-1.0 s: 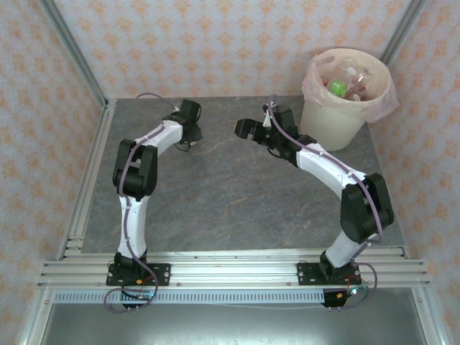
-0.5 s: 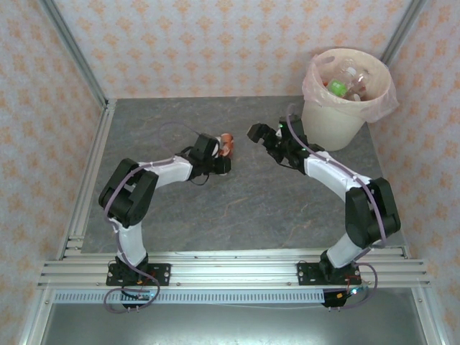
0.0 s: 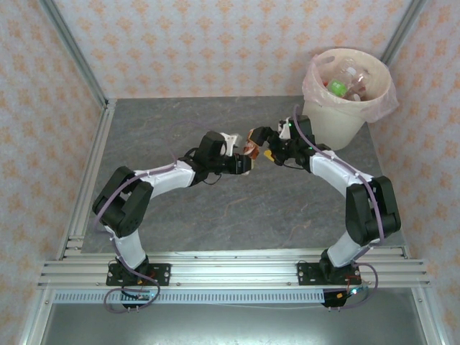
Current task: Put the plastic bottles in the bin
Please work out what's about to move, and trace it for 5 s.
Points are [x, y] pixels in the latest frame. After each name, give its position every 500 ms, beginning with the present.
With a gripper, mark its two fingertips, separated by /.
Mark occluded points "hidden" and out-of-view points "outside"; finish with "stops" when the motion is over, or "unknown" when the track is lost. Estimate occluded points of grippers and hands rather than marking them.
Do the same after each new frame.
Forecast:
brown-labelled plastic bottle: [251, 149] [258, 148] [264, 145] [306, 110] [354, 86] hidden hidden hidden [367, 94] stops
robot's left gripper: [247, 163]/[252, 163] [255, 164]/[259, 164] [255, 162]/[261, 162] [248, 145]/[264, 146] [234, 153]/[253, 151] [232, 157]/[252, 154] [232, 157]/[252, 153] [231, 161]/[251, 156] [216, 155]/[237, 149] [123, 150]/[150, 137] [104, 191]/[129, 178]
robot's right gripper: [250, 138]/[264, 152] [255, 133]/[265, 146] [261, 131]/[267, 140] [305, 85]/[314, 92] [378, 51]/[392, 59] [381, 53]/[394, 60] [368, 67]/[383, 77] [369, 71]/[392, 86] [370, 73]/[396, 90] [359, 121]/[381, 141] [339, 158]/[358, 175]

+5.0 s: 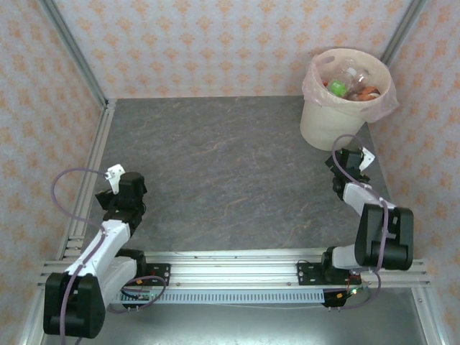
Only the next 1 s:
robot's left gripper: [104, 191]/[129, 178] [122, 176]/[147, 167] [132, 163]/[157, 158]
robot's right gripper: [339, 158]/[358, 175] [306, 163]/[329, 168] [310, 159]/[334, 164]

